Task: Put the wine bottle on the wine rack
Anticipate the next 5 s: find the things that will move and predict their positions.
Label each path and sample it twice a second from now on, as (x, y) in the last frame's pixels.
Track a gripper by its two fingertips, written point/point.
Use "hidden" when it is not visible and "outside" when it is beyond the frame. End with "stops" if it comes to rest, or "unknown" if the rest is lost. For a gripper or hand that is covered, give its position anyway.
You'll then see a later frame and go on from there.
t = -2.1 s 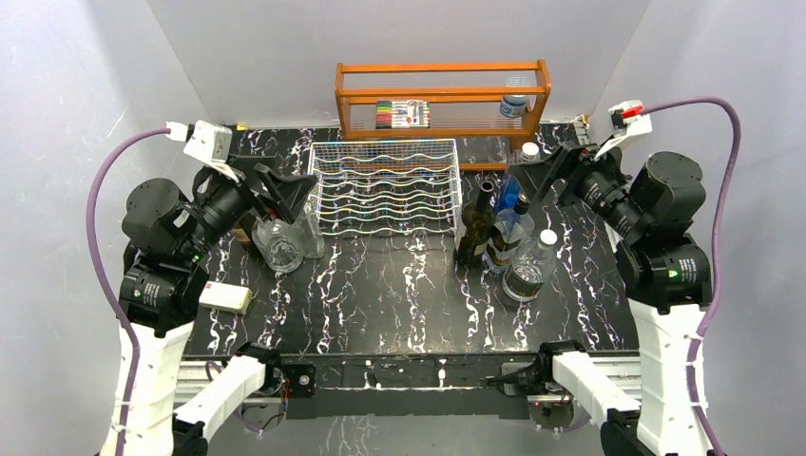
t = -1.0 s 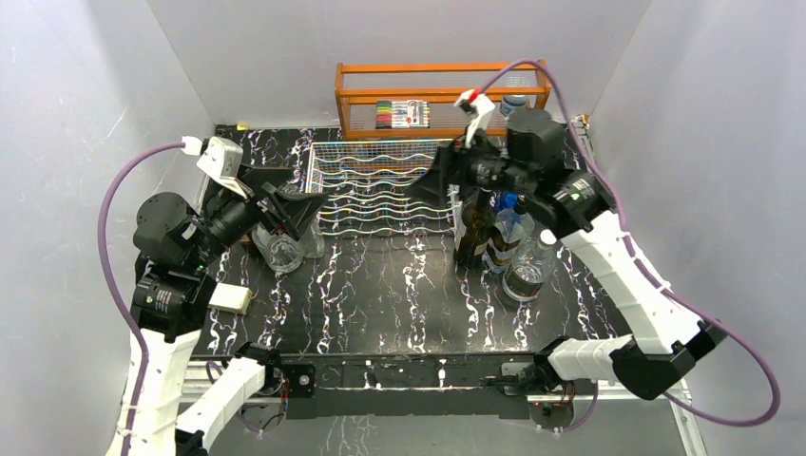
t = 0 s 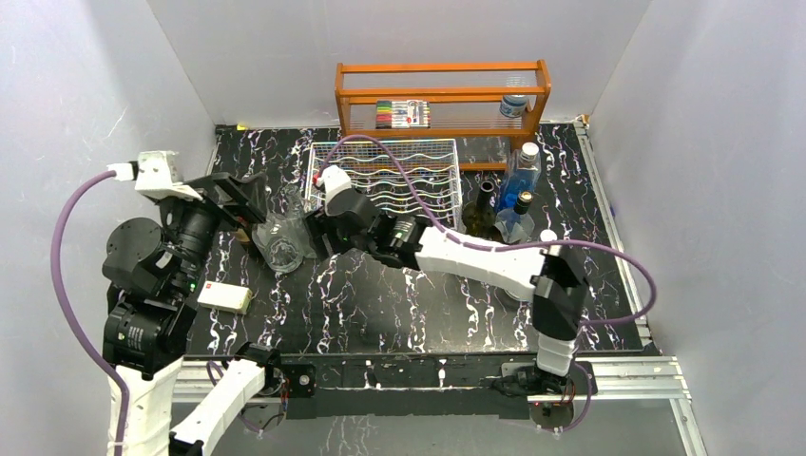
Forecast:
clear glass bottle: (306, 228) (306, 228) (306, 229) (312, 237) (351, 269) (375, 274) (380, 277) (378, 276) (377, 275) (377, 264) (368, 235)
robot's left gripper: (214, 175)/(262, 170) (186, 185)/(236, 170) (186, 186)/(236, 171) (208, 186)/(258, 179) (281, 209)/(320, 221) (335, 235)/(358, 259) (363, 250)/(375, 273) (373, 253)/(380, 282) (376, 263)/(380, 294) (376, 253)/(379, 274) (362, 222)/(369, 245)
robot's right gripper: (312, 241)/(338, 225) (279, 203)/(307, 191) (289, 201)/(302, 194) (302, 212)/(315, 205) (346, 234)/(358, 227) (374, 237)/(387, 231) (381, 235)/(394, 229) (378, 236)/(391, 230) (377, 234)/(389, 228) (375, 234)/(401, 221) (405, 231)/(437, 215)

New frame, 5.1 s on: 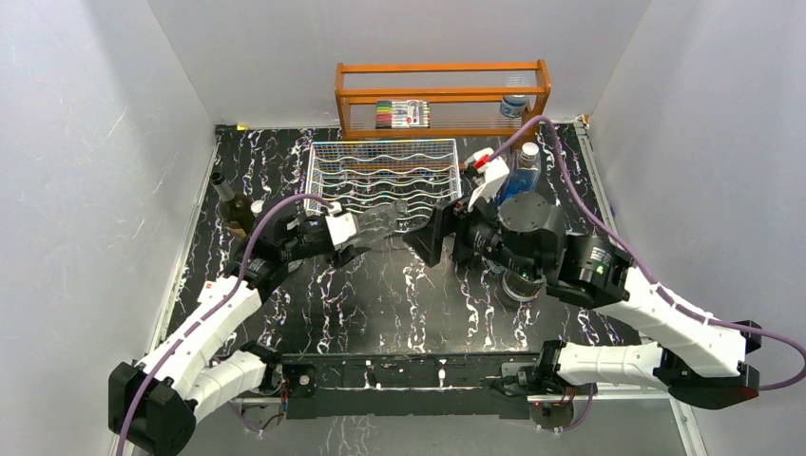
clear glass bottle: (366, 229) (363, 244) (358, 254) (358, 256) (359, 257) (386, 243) (394, 263) (372, 258) (353, 251) (347, 240) (343, 229)
robot's left gripper: (363, 223)/(370, 245) (356, 236)/(360, 258) (353, 238)/(356, 259) (354, 239)/(356, 260) (354, 240)/(357, 261) (354, 228)/(359, 265) (328, 205)/(355, 240) (271, 176)/(315, 181) stops
robot's right gripper: (404, 234)/(436, 218) (383, 254)/(415, 237) (361, 273)/(391, 255) (358, 276)/(382, 263) (360, 278)/(381, 266) (375, 269)/(398, 257) (399, 277)/(421, 266) (379, 282)/(400, 272) (357, 281)/(379, 274) (343, 266)/(365, 262) (339, 252)/(361, 249)

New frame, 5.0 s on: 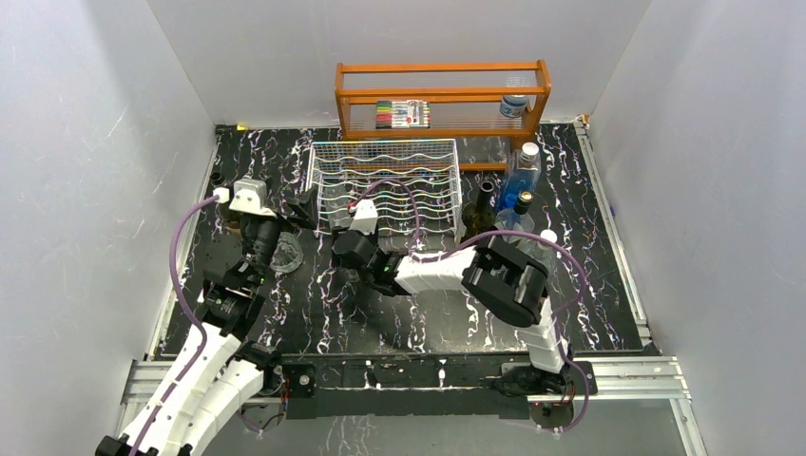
clear glass bottle: (343, 228) (336, 212) (332, 203) (331, 199) (331, 199) (331, 199) (331, 199) (331, 198) (331, 195) (331, 189) (331, 188)
robot's right gripper: (335, 246)/(356, 243) (325, 230)/(346, 230) (325, 220)/(346, 222) (322, 220)/(343, 222) (315, 219)/(343, 223) (323, 225)/(350, 230) (317, 239)/(337, 242) (322, 242)/(332, 244) (325, 234)/(334, 236) (326, 232)/(337, 233) (317, 226)/(342, 230)

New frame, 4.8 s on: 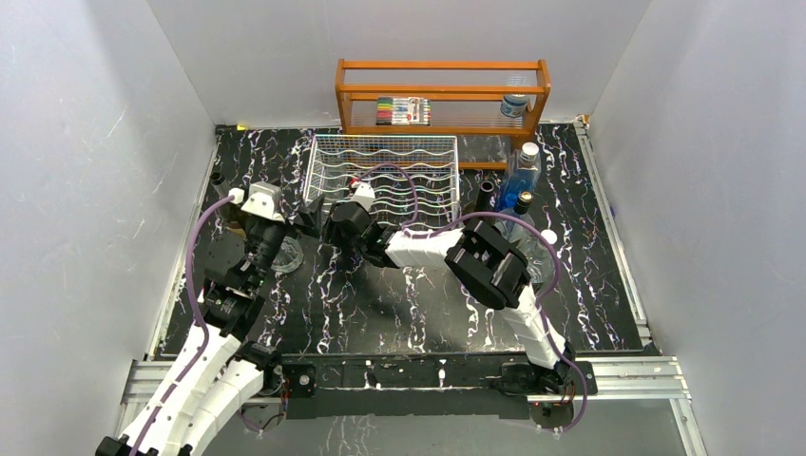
dark green wine bottle: (475, 231) (475, 231) (475, 231) (475, 231) (474, 231) (459, 242) (442, 258) (431, 271) (420, 284) (414, 291) (413, 282)
robot's left gripper: (279, 179)/(322, 192) (267, 176)/(311, 184) (276, 175)/(318, 186) (296, 200)/(333, 213) (308, 206)/(342, 221) (315, 209)/(347, 225) (358, 227)/(379, 250) (398, 261)/(415, 285) (408, 265)/(422, 293) (417, 285)/(424, 314) (417, 282)/(423, 308)
robot's right gripper: (323, 230)/(337, 231) (321, 224)/(346, 227) (365, 186)/(393, 185) (440, 166)/(475, 167) (477, 176)/(507, 178) (475, 193)/(490, 192) (461, 211)/(475, 208) (447, 221)/(459, 219) (439, 234)/(449, 232) (432, 243)/(441, 240) (433, 242)/(442, 239)

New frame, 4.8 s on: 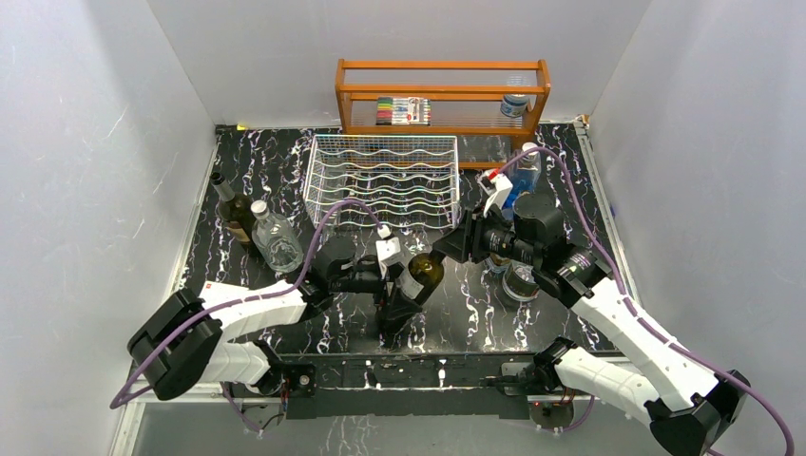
dark green wine bottle: (414, 288) (408, 267) (394, 257) (390, 270) (385, 270) (381, 271) (380, 272) (380, 273) (385, 271) (392, 268) (399, 267)
robot's left gripper: (416, 282)/(422, 307) (408, 254)/(416, 284) (384, 242)/(389, 274) (379, 252)/(379, 283) (376, 250)/(375, 280) (372, 249)/(371, 278) (370, 251)/(369, 281) (369, 253)/(369, 284) (368, 255)/(369, 285) (370, 238)/(374, 278) (363, 229)/(373, 271)
robot's right gripper: (434, 243)/(442, 240) (438, 239)/(458, 225) (437, 242)/(459, 226) (423, 265)/(442, 250) (413, 289)/(431, 273) (403, 299)/(418, 286) (402, 295)/(409, 288) (401, 301)/(412, 290) (403, 300)/(410, 293) (416, 295)/(424, 287) (433, 303)/(442, 296)

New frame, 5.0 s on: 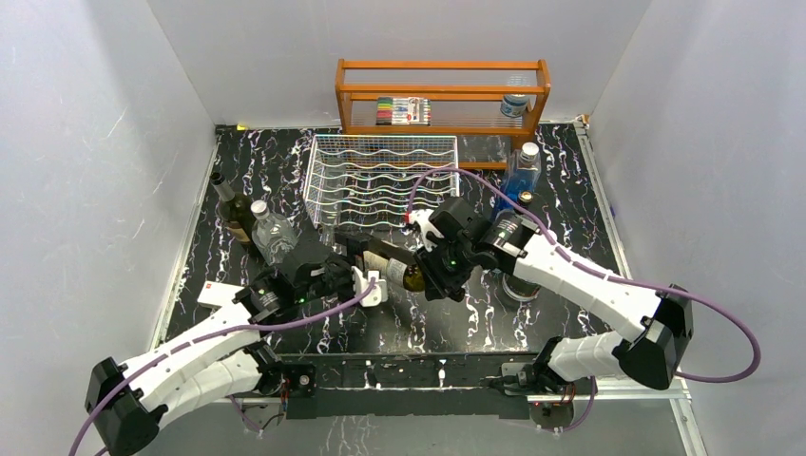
dark green wine bottle: (399, 267) (397, 261) (394, 256) (391, 249) (384, 241) (375, 224) (366, 204) stops
robot's left gripper: (368, 238)/(372, 278) (332, 214)/(364, 249) (310, 206)/(350, 223) (303, 212)/(344, 226) (300, 210)/(342, 224) (302, 210)/(343, 224) (303, 209)/(344, 224) (303, 214)/(343, 229) (298, 215)/(338, 231) stops
robot's right gripper: (427, 296)/(435, 289) (429, 301)/(438, 294) (420, 290)/(430, 284) (413, 286)/(423, 282) (407, 288)/(417, 283) (390, 270)/(401, 268) (368, 250)/(379, 250) (359, 236)/(370, 238) (358, 233)/(368, 235) (350, 227)/(374, 231) (352, 223)/(380, 226)

